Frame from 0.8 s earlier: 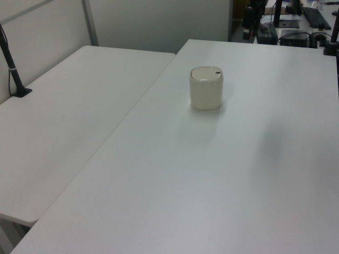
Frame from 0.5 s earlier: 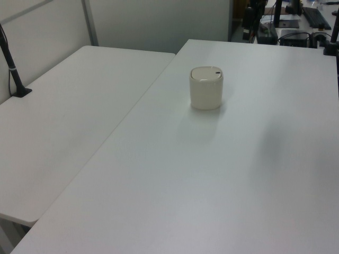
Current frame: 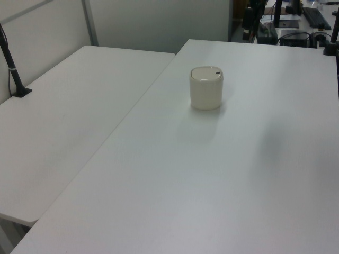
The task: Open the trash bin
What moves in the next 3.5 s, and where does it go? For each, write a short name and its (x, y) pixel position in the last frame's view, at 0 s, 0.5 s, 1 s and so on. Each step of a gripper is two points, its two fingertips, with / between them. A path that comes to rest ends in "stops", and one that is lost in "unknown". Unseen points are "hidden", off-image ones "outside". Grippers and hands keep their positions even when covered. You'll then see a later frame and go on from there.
gripper: (255, 31)/(246, 40) (250, 31)/(243, 39) (223, 43)/(219, 45) (216, 60)/(216, 60) (217, 70)/(217, 70) (217, 70)/(217, 70) (222, 42)/(222, 42) (243, 36)/(237, 37)

